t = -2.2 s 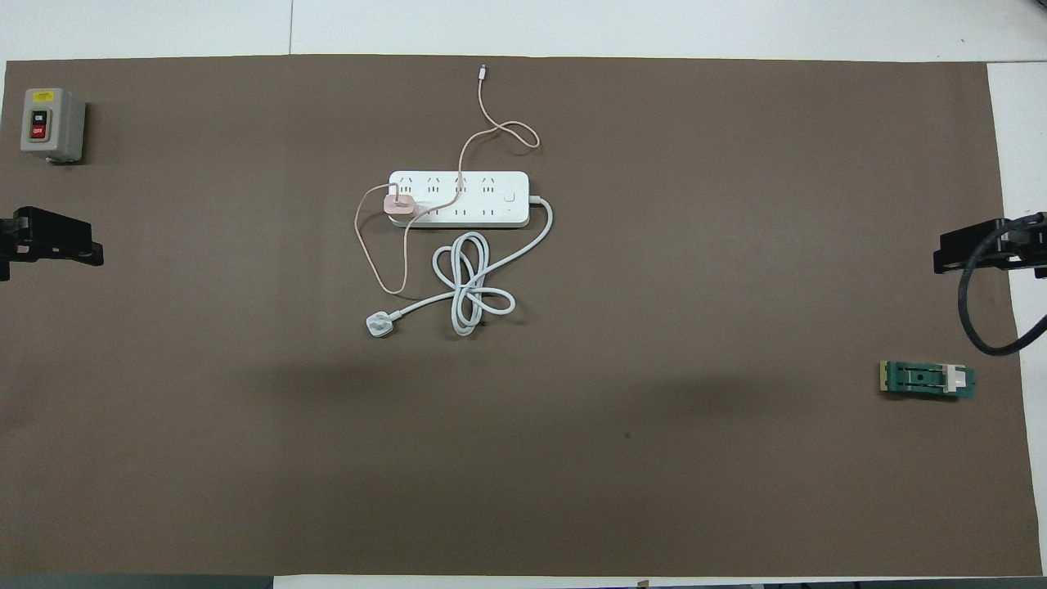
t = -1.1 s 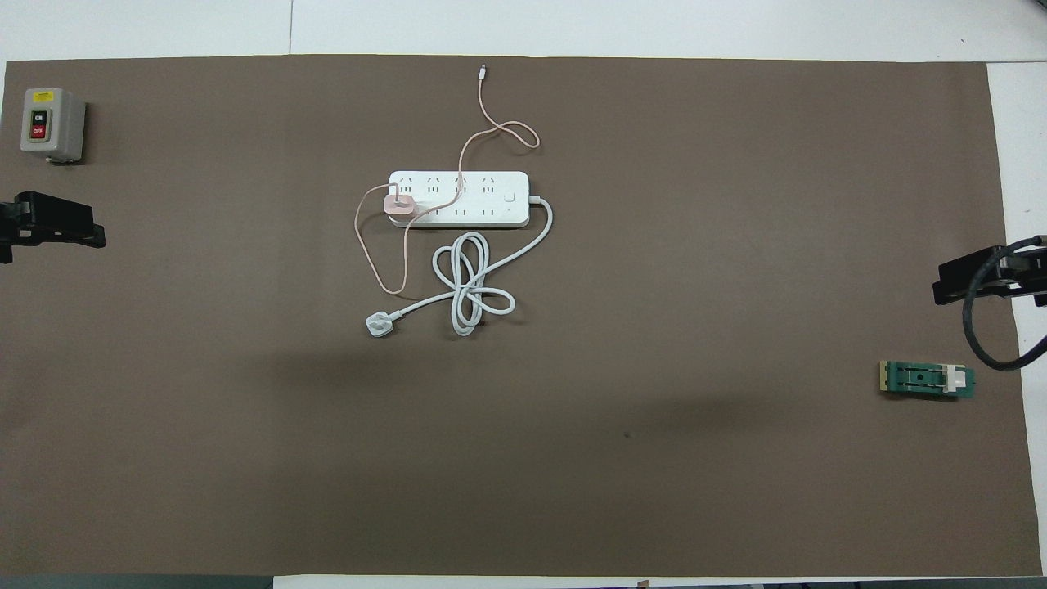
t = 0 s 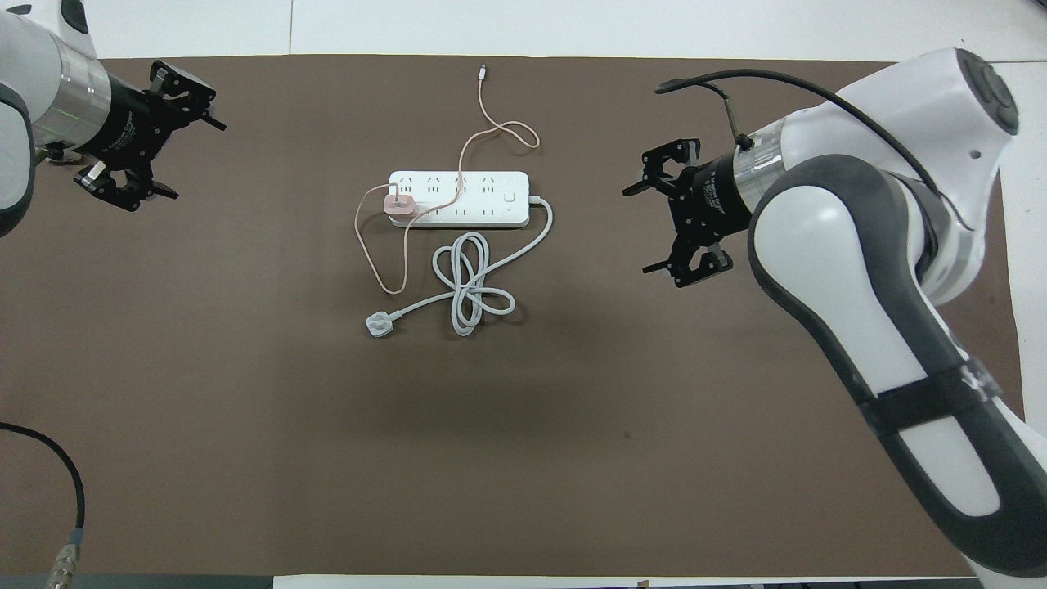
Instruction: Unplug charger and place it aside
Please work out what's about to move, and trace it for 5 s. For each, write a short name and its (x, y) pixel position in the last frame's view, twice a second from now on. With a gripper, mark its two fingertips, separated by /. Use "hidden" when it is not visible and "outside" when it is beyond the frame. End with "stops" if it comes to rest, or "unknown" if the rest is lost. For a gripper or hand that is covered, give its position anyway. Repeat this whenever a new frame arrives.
pink charger with cable: (399, 203) (399, 203) (399, 203) (399, 203) (399, 203) (399, 203) (399, 203) hidden hidden (371, 190) (261, 191)
robot's left gripper: (212, 125)/(169, 188) (211, 120)/(195, 194) (272, 134)/(278, 198) (360, 142)/(368, 199) (388, 154)/(396, 210) (398, 172)/(404, 227) (395, 180)/(399, 234) (403, 201)/(404, 221) (403, 201)/(404, 219) (379, 187)/(380, 205) (270, 177)/(267, 198)
robot's right gripper: (652, 266)/(632, 196) (567, 244)/(562, 181) (527, 245)/(523, 188) (515, 240)/(507, 186) (510, 237)/(499, 184) (511, 234)/(499, 181) (515, 228)/(501, 175) stops

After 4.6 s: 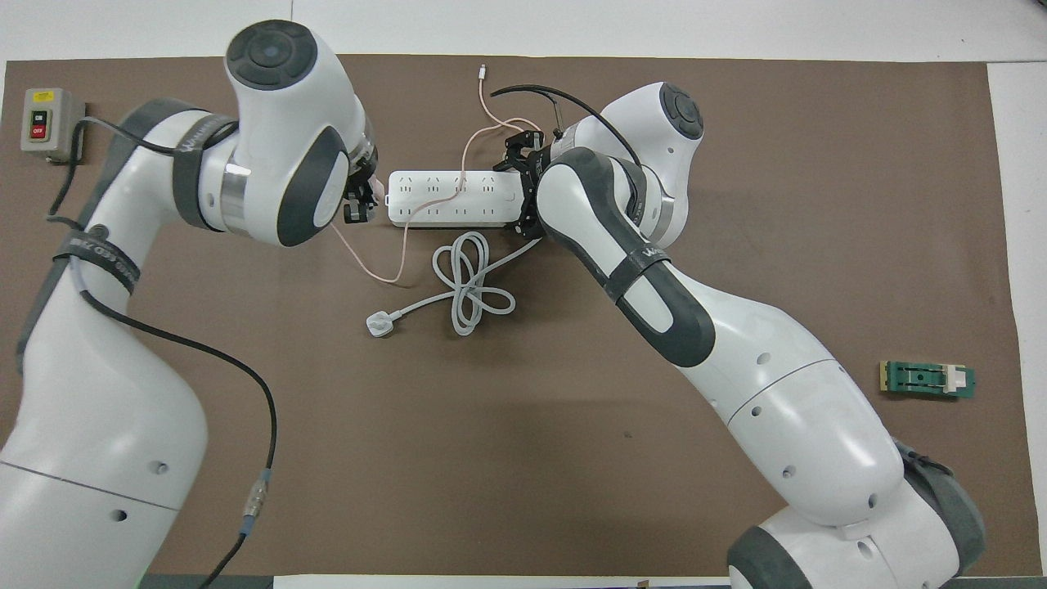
pink charger with cable: (371, 190) (240, 191) (110, 215) (53, 238) (105, 249) (177, 259) stops
robot's left gripper: (363, 180)/(365, 199) (250, 179)/(246, 200) (121, 211)/(110, 230) (54, 238)/(39, 255) (116, 234)/(93, 256) (106, 202)/(52, 253) (86, 192)/(15, 234) (74, 239)/outside (93, 264)/(1, 280) (93, 267)/outside (89, 246)/outside
robot's right gripper: (509, 224)/(499, 172) (509, 224)/(499, 172) (510, 222)/(500, 168) (585, 187)/(569, 122) (693, 196)/(639, 145) (834, 191)/(756, 173) (951, 207)/(863, 217) (995, 264)/(905, 272) (1017, 261)/(923, 266) stops

